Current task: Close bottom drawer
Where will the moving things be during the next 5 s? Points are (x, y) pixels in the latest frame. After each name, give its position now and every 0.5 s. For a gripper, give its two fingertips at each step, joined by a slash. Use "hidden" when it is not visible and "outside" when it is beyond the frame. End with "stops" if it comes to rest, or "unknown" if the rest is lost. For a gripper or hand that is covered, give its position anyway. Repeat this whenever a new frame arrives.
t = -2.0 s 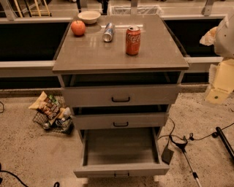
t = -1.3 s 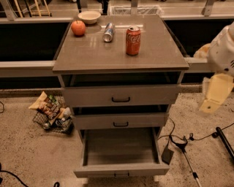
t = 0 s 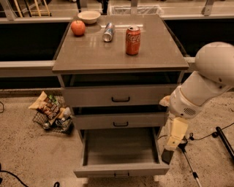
robot gripper with yellow fingers: (160, 103)/(167, 149) (151, 119)/(160, 162) (141, 133)/(152, 172) (140, 138)/(151, 175) (141, 141)/(151, 178) (141, 153)/(152, 185) (140, 164)/(149, 186) (141, 176)/(145, 186) (142, 180)/(143, 182) (139, 182)/(141, 184) (137, 183)/(139, 184)

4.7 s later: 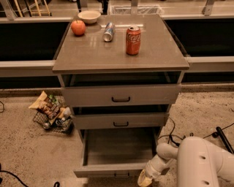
gray drawer with black handle: (121, 153) (121, 151) (121, 150) (121, 150) (121, 149) (120, 147) (120, 146) (120, 146) (120, 146) (120, 145) (120, 143)
robot gripper with yellow fingers: (138, 183)/(140, 185) (137, 182)/(138, 184) (136, 182)/(137, 183) (134, 181)/(136, 183) (134, 175)/(138, 184) (134, 168)/(142, 186) (133, 165)/(143, 186) (133, 167)/(140, 186) (132, 170)/(135, 179) (133, 169)/(134, 173) (133, 163)/(135, 170)

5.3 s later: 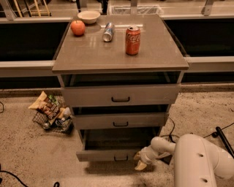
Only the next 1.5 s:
gray drawer with black handle: (120, 141) (120, 137) (120, 135) (120, 134)
robot gripper with yellow fingers: (134, 158)/(135, 169) (137, 148)/(140, 171) (138, 145)/(141, 167) (138, 146)/(139, 160)

